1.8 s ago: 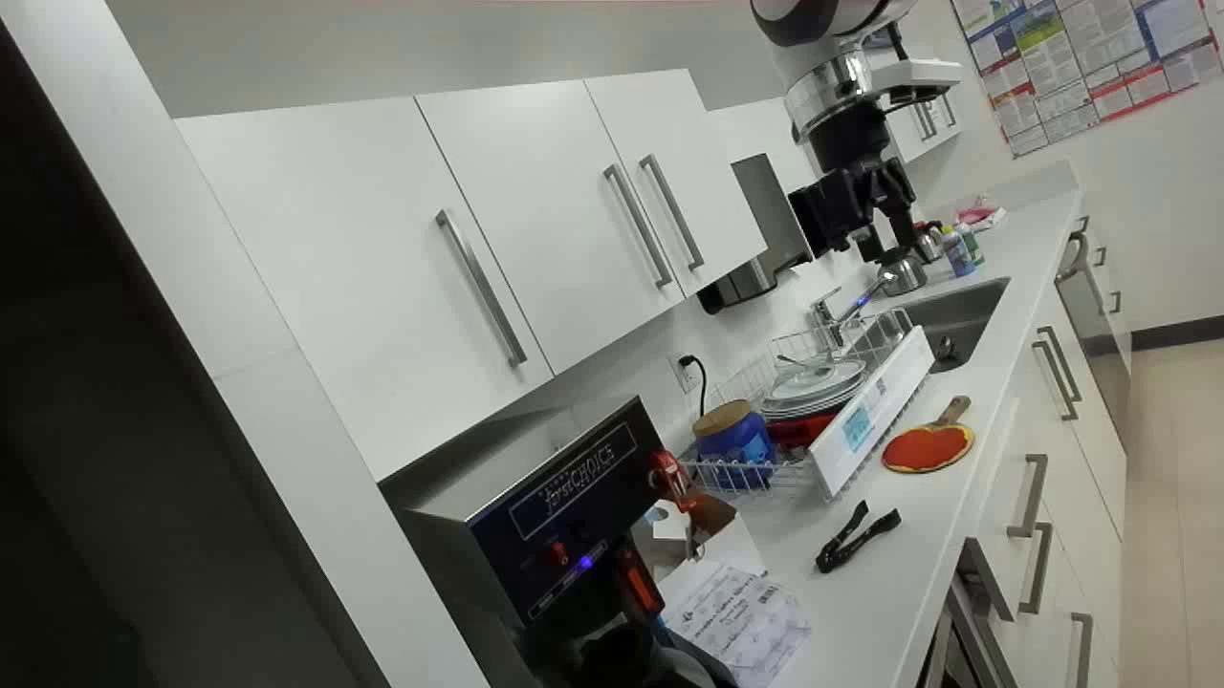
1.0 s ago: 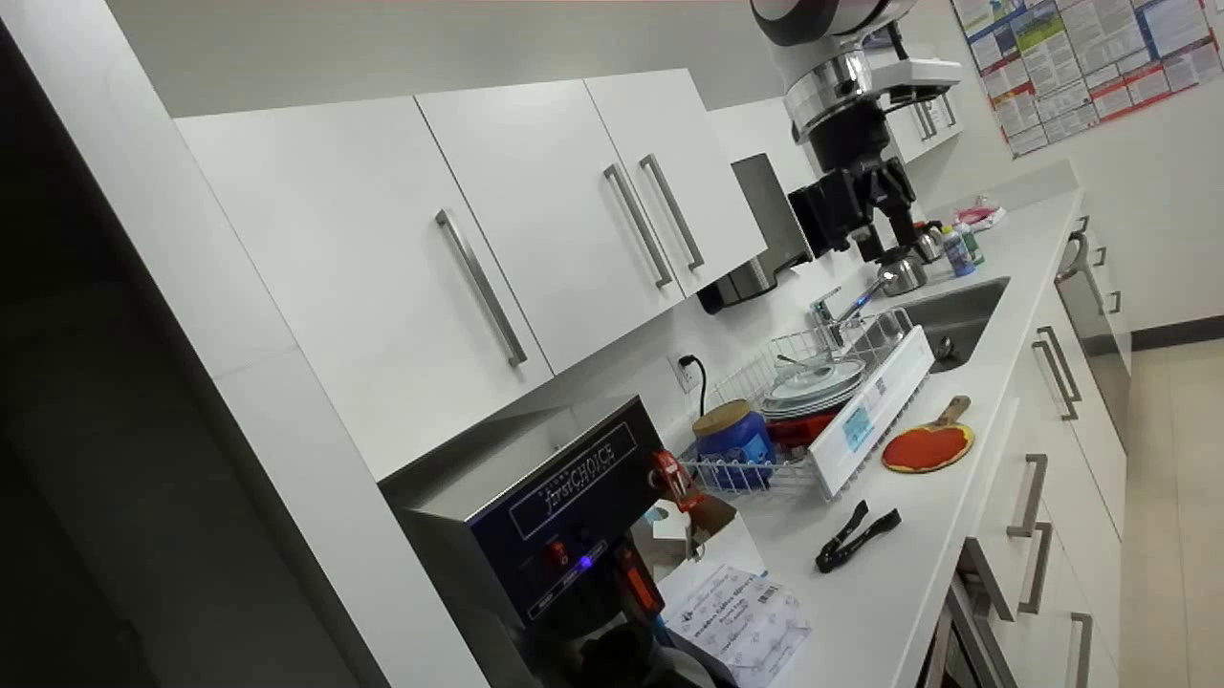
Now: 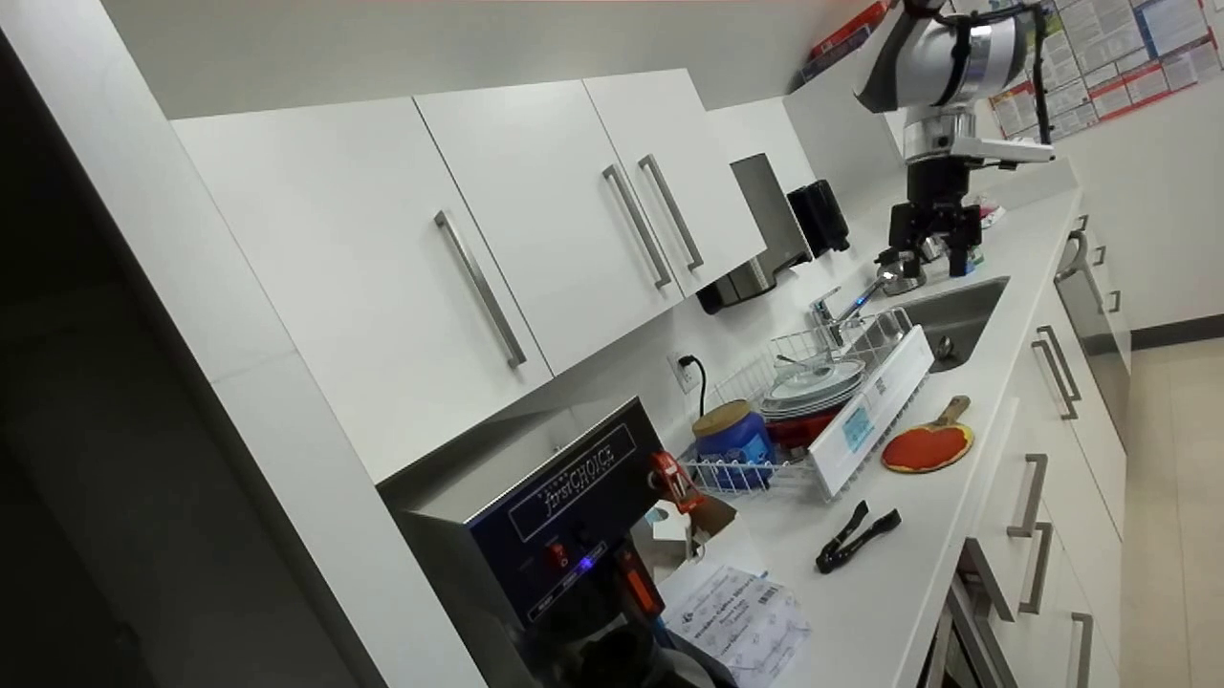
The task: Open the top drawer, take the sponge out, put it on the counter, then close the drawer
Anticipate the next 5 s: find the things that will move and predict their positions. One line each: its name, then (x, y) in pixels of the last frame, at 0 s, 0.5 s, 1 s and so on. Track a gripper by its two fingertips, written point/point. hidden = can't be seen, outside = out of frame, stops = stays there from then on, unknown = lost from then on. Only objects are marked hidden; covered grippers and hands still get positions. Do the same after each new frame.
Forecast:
gripper: (954, 278)/(913, 279) (999, 322)/(957, 315) (1007, 329)/(964, 322) (1009, 354)/(966, 332) (1040, 403)/(1000, 371) (1052, 433)/(1016, 397) (1053, 435)/(1017, 399) (1082, 455)/(1047, 418) (1071, 479)/(1042, 441) (1047, 498)/(1022, 460) (1030, 499)/(1011, 470)

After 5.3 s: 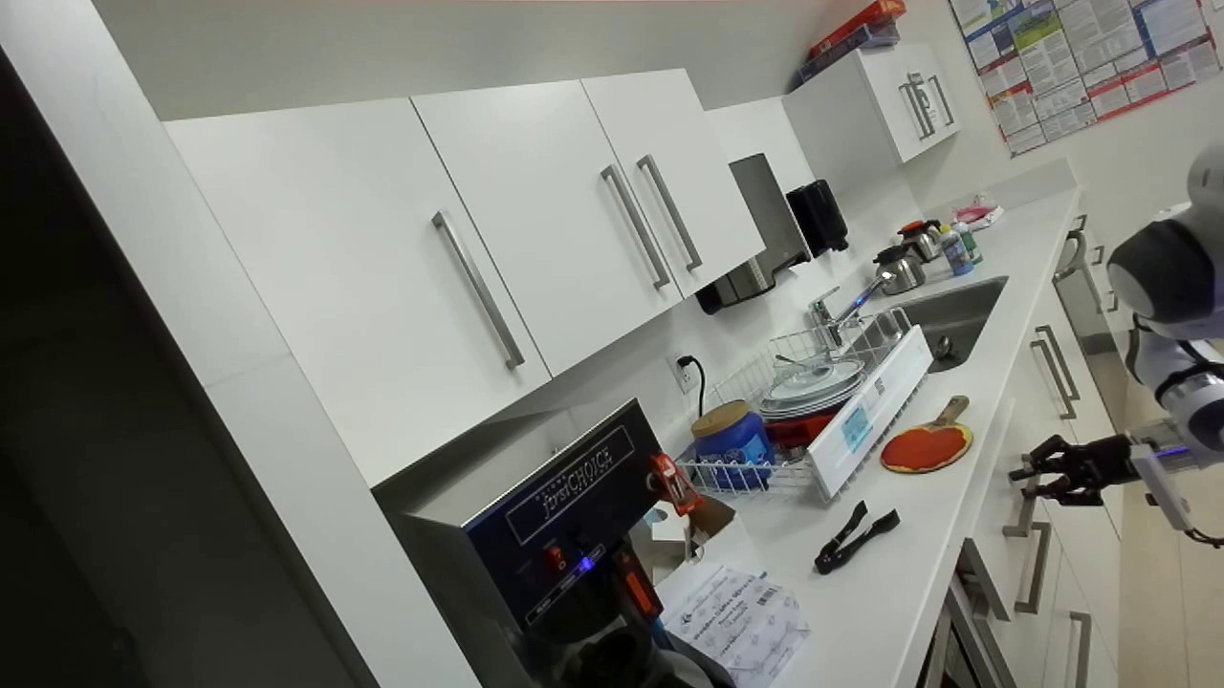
white-fronted wooden drawer: (1004, 505) (1006, 505) (1024, 508) (1058, 510) (1090, 509) stops
blue sponge: hidden hidden hidden (1000, 508) (1041, 510) (1052, 510) stops
gripper: (1022, 495)/(1011, 480) (1023, 495)/(1019, 489) (1068, 495)/(1064, 489) (1140, 496)/(1136, 489) (1219, 497)/(1214, 489) outside outside outside (1190, 360)/(1136, 328) (1149, 391)/(1082, 369) (1152, 392)/(1083, 370)

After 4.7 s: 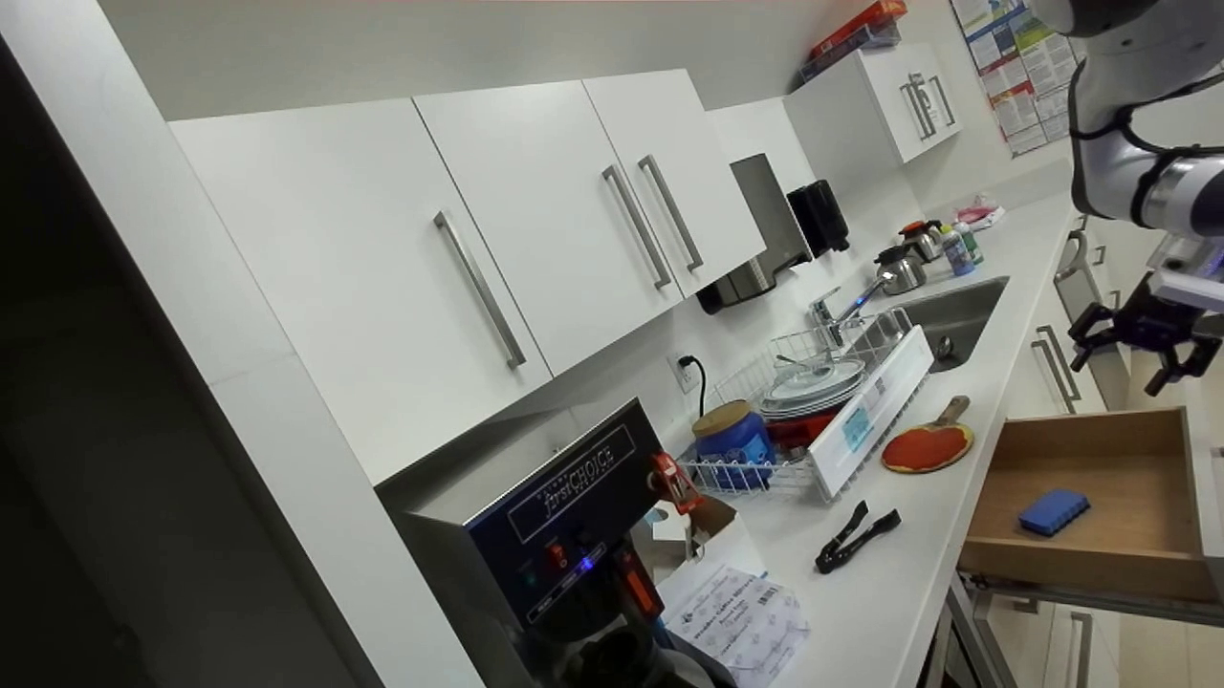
gripper: (1145, 393)/(1077, 372) (1143, 394)/(1075, 369) (1138, 414)/(1065, 393) (1137, 436)/(1060, 424) (1120, 451)/(1047, 440) (1102, 456)/(1035, 446) (1076, 471)/(1015, 459) (1080, 487)/(1020, 472) (1088, 500)/(1028, 484) stops

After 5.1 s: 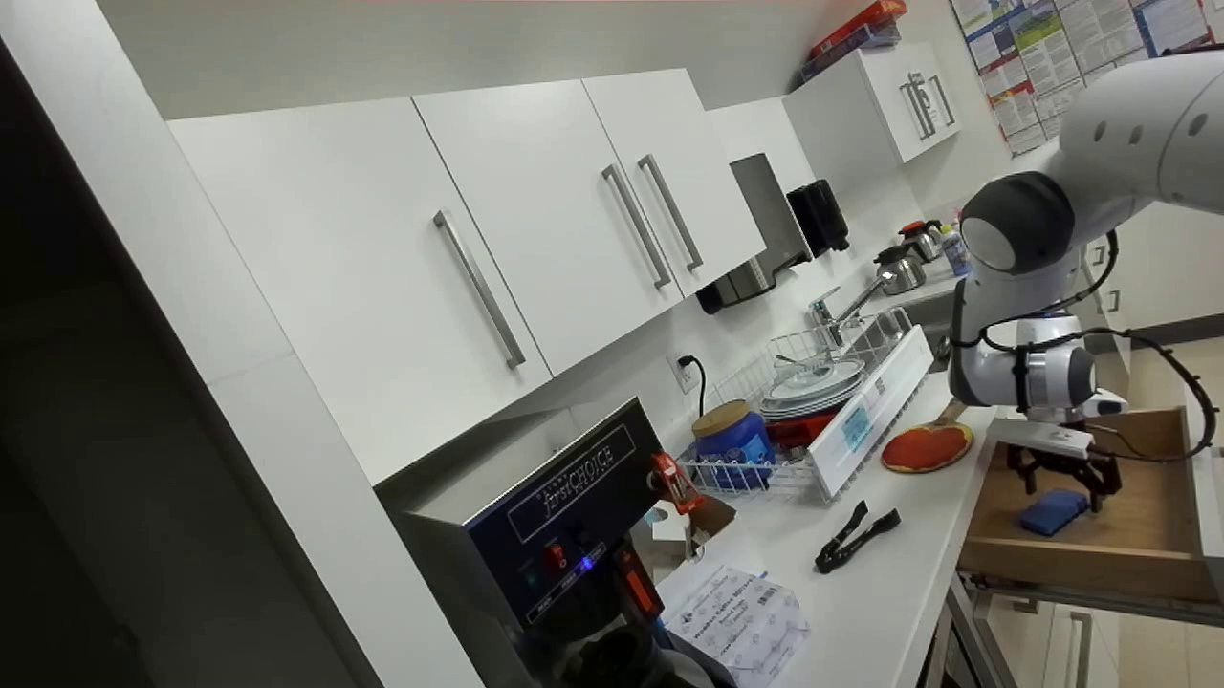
blue sponge: (1052, 510) (1055, 512) (1064, 485) (1073, 457) (1083, 420) (999, 397) (918, 424) (919, 443) (919, 462) (921, 481) (924, 485)
gripper: (1092, 507)/(1032, 492) (1084, 508)/(1046, 499) (1077, 502)/(1042, 494) (1095, 451)/(1057, 446) (1104, 410)/(1064, 407) (1019, 387)/(984, 381) (935, 415)/(903, 408) (938, 447)/(906, 444) (939, 451)/(907, 448) (933, 457)/(891, 452) (942, 455)/(887, 448)

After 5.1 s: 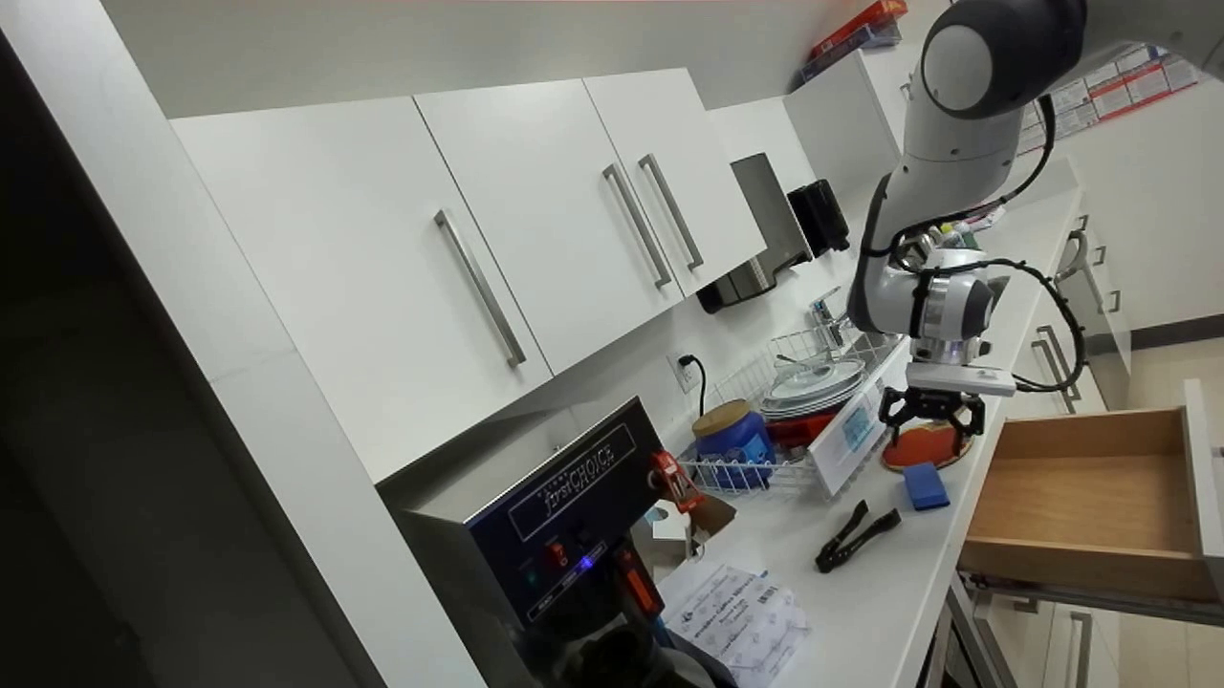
white-fronted wooden drawer: (1096, 508) (1096, 508) (1096, 508) (1096, 508) (1096, 508) (1096, 508) (1093, 509) (1076, 510) (1041, 508) (1006, 504) (990, 503)
gripper: (952, 452)/(896, 445) (1022, 425)/(961, 414) (1122, 398)/(1054, 376) (1179, 389)/(1141, 373) (1204, 409)/(1203, 409) outside outside (1183, 491)/(1182, 491) (1097, 489)/(1096, 488) (1014, 470)/(1013, 470) (995, 462)/(994, 461)

